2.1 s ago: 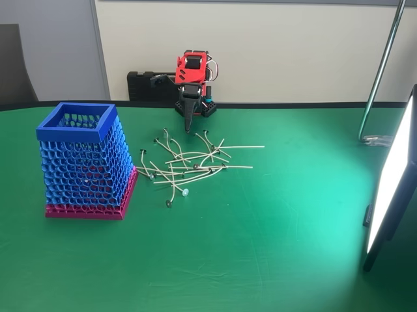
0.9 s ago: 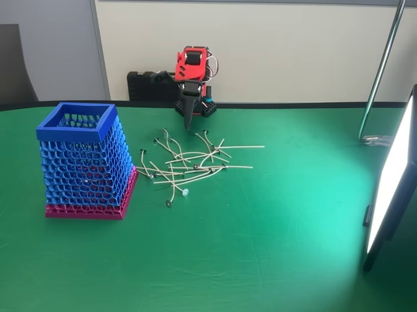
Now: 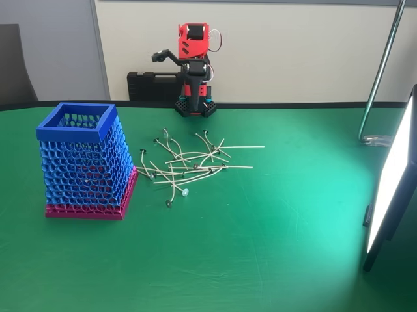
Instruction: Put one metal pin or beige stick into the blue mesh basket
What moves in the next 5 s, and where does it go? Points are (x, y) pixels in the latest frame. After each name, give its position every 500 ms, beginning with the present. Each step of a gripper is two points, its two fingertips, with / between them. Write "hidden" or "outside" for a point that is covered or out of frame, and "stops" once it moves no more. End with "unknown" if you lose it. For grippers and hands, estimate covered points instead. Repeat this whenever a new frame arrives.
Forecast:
gripper: (196, 110)/(196, 110) (206, 113)/(206, 113) (210, 113)/(210, 113) (210, 122)/(210, 122) (210, 129)/(210, 129) (208, 137)/(207, 137) (210, 140)/(208, 141) (214, 143)/(210, 145) (215, 143)/(211, 145) (213, 146)/(207, 148) (214, 147)/(208, 150)

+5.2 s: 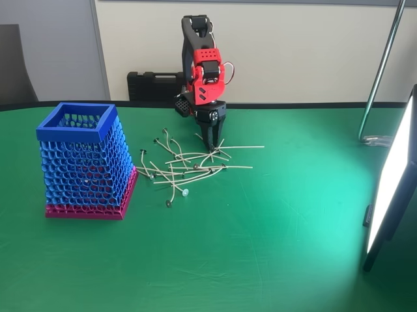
gripper: (214, 148)/(209, 151) (215, 149)/(211, 151) (215, 149)/(212, 150) (215, 149)/(214, 149) (213, 146)/(212, 146) (214, 144)/(214, 144) (215, 144)/(215, 144) (220, 147)/(216, 148) (220, 148)/(216, 150) (220, 149)/(215, 151) (218, 151)/(214, 153)

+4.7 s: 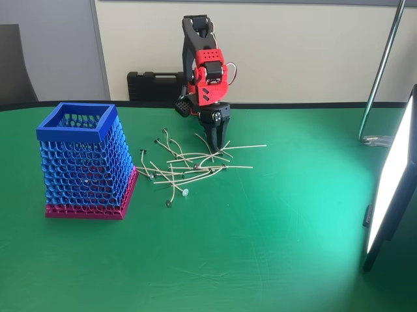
beige wick with metal tab: (240, 147) (241, 148) (241, 148) (239, 146) (239, 144) (237, 139) (235, 132) (231, 120) (213, 95) (175, 78) (145, 85)
gripper: (219, 150)/(214, 152) (218, 151)/(214, 152) (216, 151)/(216, 152) (214, 150)/(214, 150) (214, 146)/(214, 147) (213, 141)/(213, 141) (212, 136)/(212, 136) (207, 122)/(207, 122) (189, 88)/(189, 88) (147, 64)/(146, 63) (100, 52)/(99, 52)

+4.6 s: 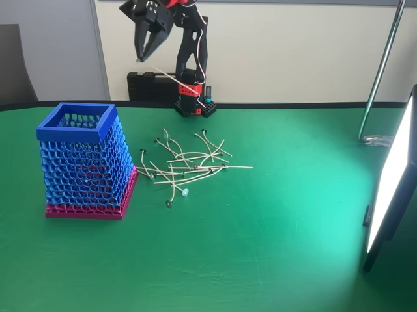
beige wick with metal tab: (168, 76) (139, 87) (109, 98) (88, 106) (88, 106) (75, 95) (80, 108) (86, 120) (86, 120) (86, 120) hidden
gripper: (138, 60)/(137, 59) (90, 52)/(90, 52) (59, 51)/(58, 51) (63, 76)/(63, 75) (66, 73)/(30, 10) (56, 56)/outside (77, 107)/(34, 59) (137, 94)/(82, 69) (190, 69)/(152, 53) (197, 86)/(184, 72) (198, 91)/(198, 91)

